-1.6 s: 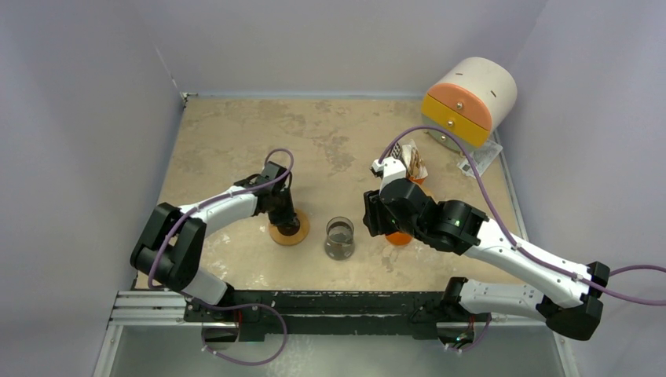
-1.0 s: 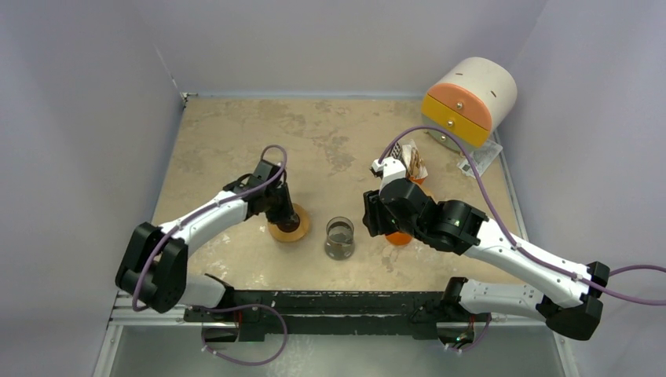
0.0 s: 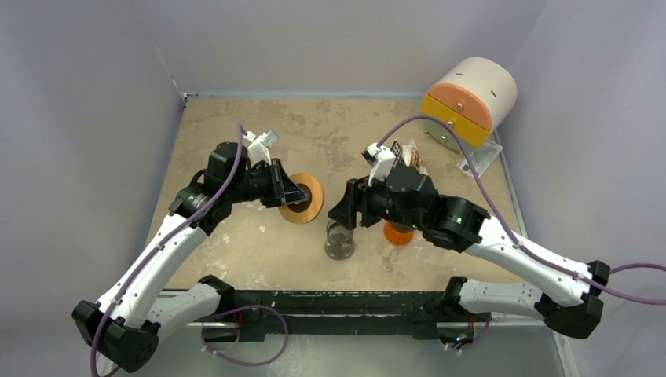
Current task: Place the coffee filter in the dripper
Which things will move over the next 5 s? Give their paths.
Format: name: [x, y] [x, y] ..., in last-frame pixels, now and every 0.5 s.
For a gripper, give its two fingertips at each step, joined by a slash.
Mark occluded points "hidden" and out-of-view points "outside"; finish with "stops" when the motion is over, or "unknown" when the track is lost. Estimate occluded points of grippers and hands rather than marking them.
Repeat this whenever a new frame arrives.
wooden ring dripper holder: [301, 198] [303, 195] [304, 193] [306, 193] [318, 192] [328, 194] [332, 204] stops
robot's left gripper: [307, 196]/[308, 196] [311, 192]/[311, 192] [309, 192]/[310, 192] [308, 192]/[311, 192] [301, 201]/[310, 199] [296, 204]/[306, 201] [308, 212]/[315, 207] [309, 216]/[313, 209] [313, 211]/[314, 204] stops
robot's right gripper: [330, 212]/[347, 204] [313, 202]/[330, 196] [314, 195]/[321, 193] [317, 193]/[318, 193] [328, 194]/[330, 193] [345, 195]/[346, 193] [345, 210]/[345, 209] [341, 210]/[341, 209] [340, 216]/[340, 215] [344, 214]/[345, 213] [344, 216]/[344, 213]

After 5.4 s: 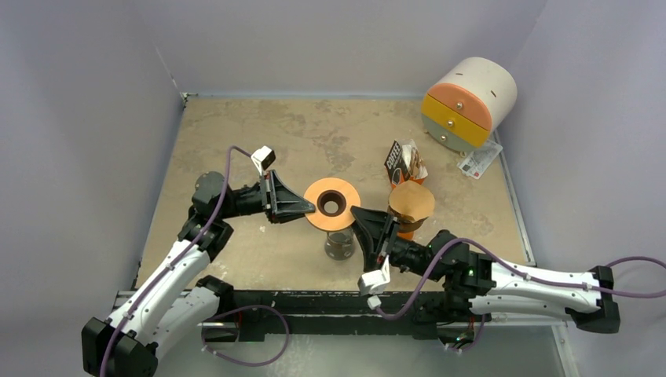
wooden ring dripper holder: [332, 204] [328, 211] [328, 218] [334, 221] [339, 222] [344, 224] [342, 227] stops
robot's left gripper: [314, 208]/[314, 206] [310, 214]/[311, 212] [311, 227]/[311, 226] [320, 223]/[320, 222] [330, 224]/[331, 223] [330, 228]/[331, 226] [328, 232]/[328, 231] [326, 235]/[328, 231] [320, 236]/[323, 229] [306, 220]/[314, 213] [274, 181]/[290, 177]
robot's right gripper: [347, 219]/[349, 210] [364, 216]/[371, 198] [365, 219]/[384, 190] [364, 203]/[388, 182] [366, 207]/[390, 186] [369, 209]/[393, 188] [368, 209]/[392, 188] [367, 210]/[392, 189] [366, 211]/[391, 190] [368, 208]/[394, 187] [368, 203]/[398, 187]

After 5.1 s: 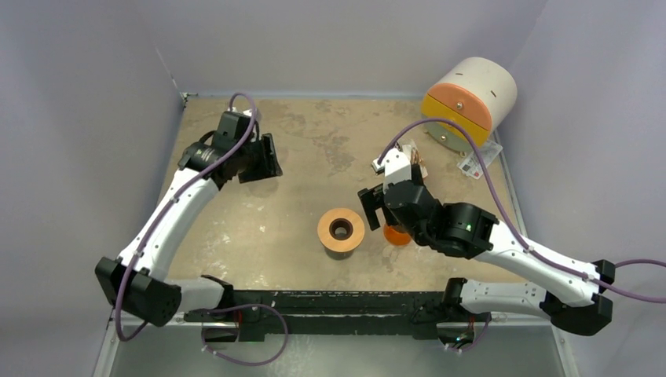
clear ribbed glass dripper cone: hidden hidden [257, 178] [257, 178] [257, 178] [258, 177] [270, 171] [282, 165] [297, 172] [311, 181] [315, 188]
robot's left gripper: [264, 176]/[280, 172] [247, 170]/[264, 168] [249, 174]/[265, 171] [251, 175]/[268, 172] [254, 175]/[266, 173] [255, 175]/[265, 174] [256, 172]/[265, 171] [265, 160]/[275, 158] [283, 169]/[290, 166] [292, 175]/[297, 171] [297, 181]/[299, 177]
robot's right gripper: [368, 204]/[399, 188] [374, 209]/[406, 191] [380, 212]/[411, 193] [382, 215]/[413, 195] [382, 216]/[413, 196] [381, 216]/[412, 197] [376, 218]/[406, 198] [358, 216]/[388, 196] [329, 207]/[357, 195] [323, 203]/[343, 201] [320, 193]/[331, 193]

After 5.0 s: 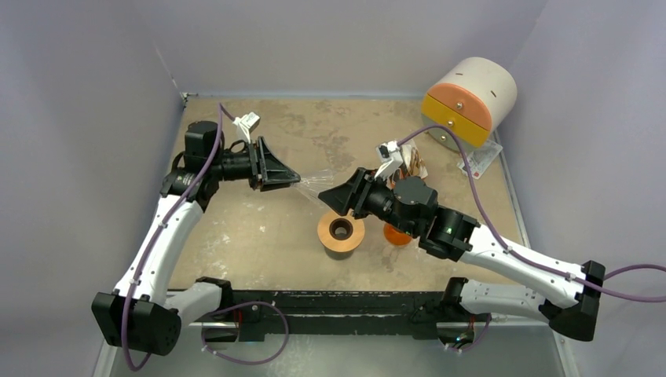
clear ribbed glass dripper cone: [315, 187] [316, 189] [316, 190] hidden hidden hidden [329, 224] stops
robot's left gripper: [296, 181]/[299, 177] [298, 182]/[300, 178] [298, 185]/[300, 180] [293, 191]/[298, 184] [279, 187]/[288, 183] [281, 186]/[290, 185] [302, 209]/[312, 211] [306, 216]/[314, 218] [311, 220]/[314, 220] [313, 219]/[314, 219] [314, 214]/[315, 215]
robot's right gripper: [321, 193]/[332, 193] [321, 191]/[324, 191] [322, 192]/[322, 192] [323, 191]/[323, 191] [326, 200]/[326, 200] [334, 237]/[334, 237] [340, 242]/[340, 242] [340, 238]/[340, 238] [338, 237]/[338, 237] [338, 236]/[334, 232] [350, 231]/[342, 206]

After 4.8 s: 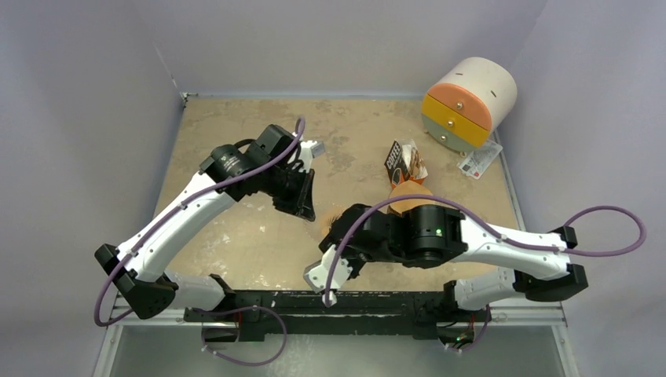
robot's left gripper: [313, 218]/[314, 218] [316, 212]/[317, 212] [320, 208]/[321, 208] [321, 208]/[322, 208] [325, 208]/[326, 208] [327, 216]/[328, 216] [327, 219]/[328, 219] stops
robot's right gripper: [342, 236]/[333, 224] [351, 209]/[359, 176] [355, 199]/[372, 185] [349, 206]/[360, 201] [353, 207]/[355, 206] [355, 211]/[355, 211] [355, 215]/[355, 215] stops

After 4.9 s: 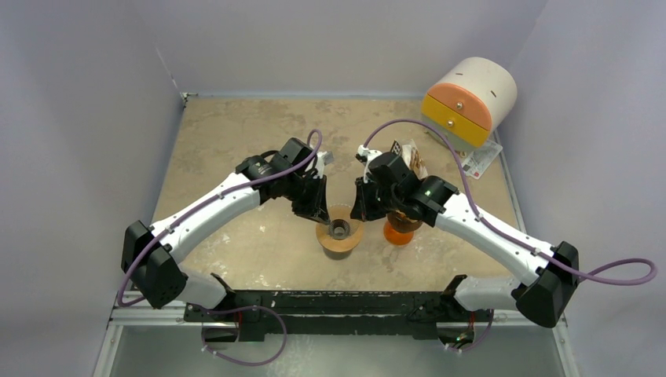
robot's left gripper: [328, 223]/[329, 223] [328, 223]/[329, 223] [328, 223]/[329, 223] [328, 223]/[330, 223] [329, 223]/[330, 223] [330, 223]/[331, 223] [330, 226]/[334, 227] [329, 223]/[334, 225] [321, 218]/[332, 221] [317, 198]/[331, 203] [277, 177]/[298, 183]
robot's right gripper: [353, 219]/[353, 219] [353, 219]/[353, 219] [353, 218]/[353, 218] [352, 218]/[352, 218] [352, 217]/[352, 217] [354, 217]/[354, 217] [354, 219]/[356, 218] [356, 225]/[362, 223] [356, 218]/[367, 215] [362, 175]/[376, 170] [386, 153]/[403, 149]

